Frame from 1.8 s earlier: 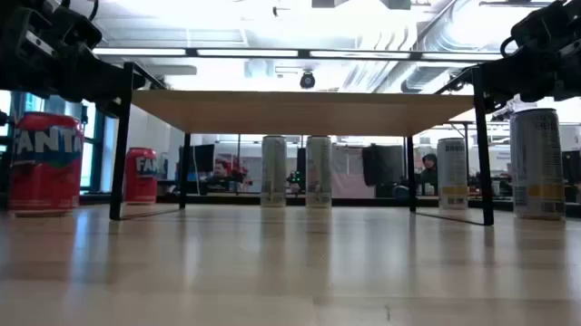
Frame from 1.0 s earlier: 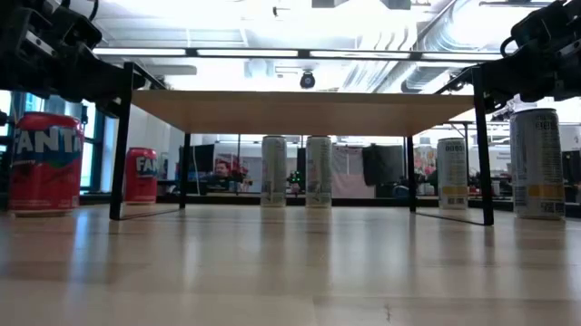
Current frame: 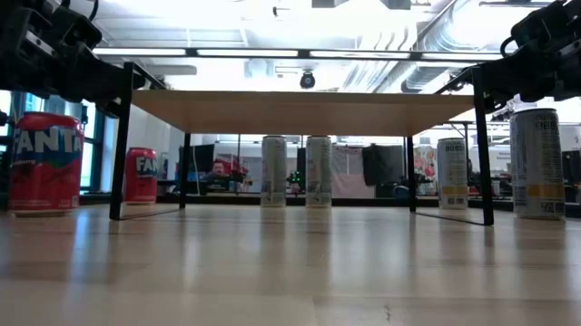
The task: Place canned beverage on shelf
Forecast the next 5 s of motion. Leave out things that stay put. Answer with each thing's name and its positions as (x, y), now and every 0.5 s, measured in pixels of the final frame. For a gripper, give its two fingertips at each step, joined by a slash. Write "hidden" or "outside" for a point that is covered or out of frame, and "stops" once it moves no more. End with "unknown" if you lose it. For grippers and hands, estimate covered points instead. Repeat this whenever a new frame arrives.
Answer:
robot's left gripper: (148, 65)/(147, 64) (148, 65)/(147, 64) (148, 65)/(147, 64) (148, 65)/(147, 64) (148, 61)/(148, 61) (148, 24)/(148, 24) outside (163, 22)/(163, 22) (160, 79)/(160, 79) (158, 104)/(158, 104) (156, 118)/(156, 118)

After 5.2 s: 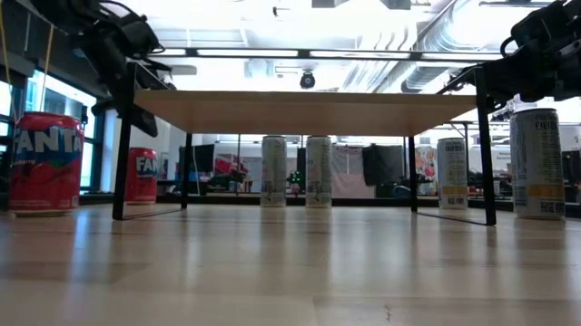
robot's left gripper: (157, 120)/(157, 120) (166, 108)/(166, 108) (165, 110)/(176, 108) (148, 120)/(168, 123) (133, 126)/(155, 133) (142, 110)/(166, 113) (137, 124)/(162, 125) (129, 121)/(155, 125) (124, 126)/(154, 129) (123, 138)/(158, 140) (118, 151)/(153, 152)

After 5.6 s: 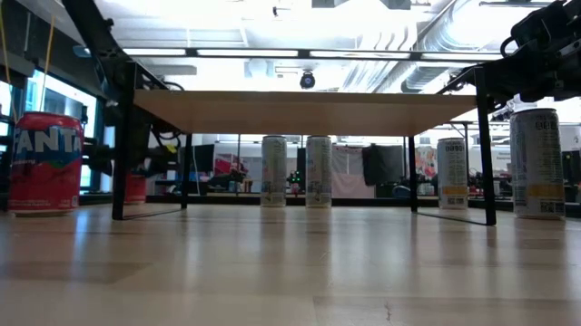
red Fanta can: (131, 175) (128, 174) (124, 174) (126, 167) (133, 149) (166, 93) (205, 46) (215, 56) (224, 65) (220, 70) (212, 67)
robot's left gripper: (114, 159)/(148, 162) (110, 160)/(144, 162) (104, 158)/(138, 160) (112, 158)/(141, 161) (126, 131)/(154, 133) (165, 76)/(187, 73) (217, 36)/(223, 25) (234, 49)/(228, 34) (243, 61)/(236, 44) (237, 65)/(231, 48) (230, 61)/(222, 47)

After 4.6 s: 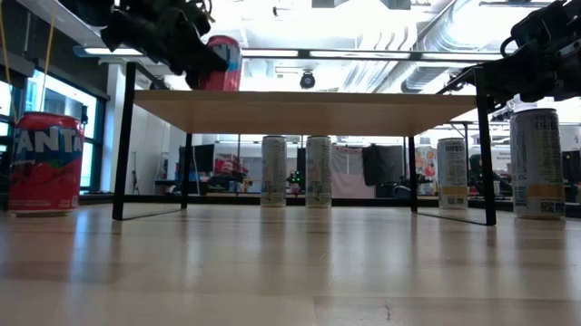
robot's left gripper: (237, 68)/(231, 52) (228, 64)/(220, 49) (228, 69)/(222, 58) (234, 73)/(228, 60) (231, 77)/(225, 65) (228, 84)/(223, 72) stops

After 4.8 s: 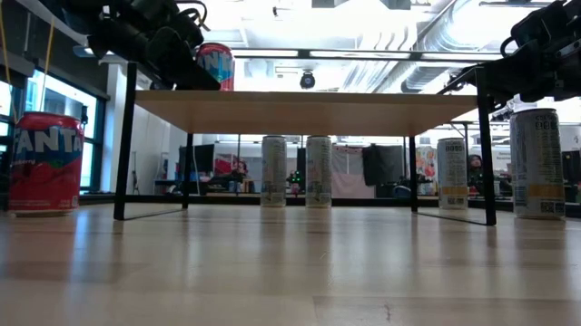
robot's left gripper: (228, 86)/(223, 72) (227, 88)/(224, 75) (227, 86)/(222, 71) (227, 87)/(221, 71) (226, 88)/(221, 70) (223, 95)/(218, 77) (222, 85)/(216, 67) (210, 74)/(205, 54) (188, 35)/outside outside outside

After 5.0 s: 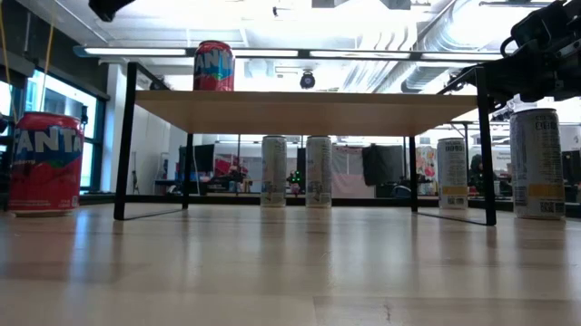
robot's left gripper: outside outside outside outside (98, 47)/(88, 18) (75, 60)/(59, 38) (66, 73)/(41, 43) (69, 76)/(47, 57) (81, 95)/(56, 84) (67, 127)/(46, 119) (75, 134)/(57, 126)

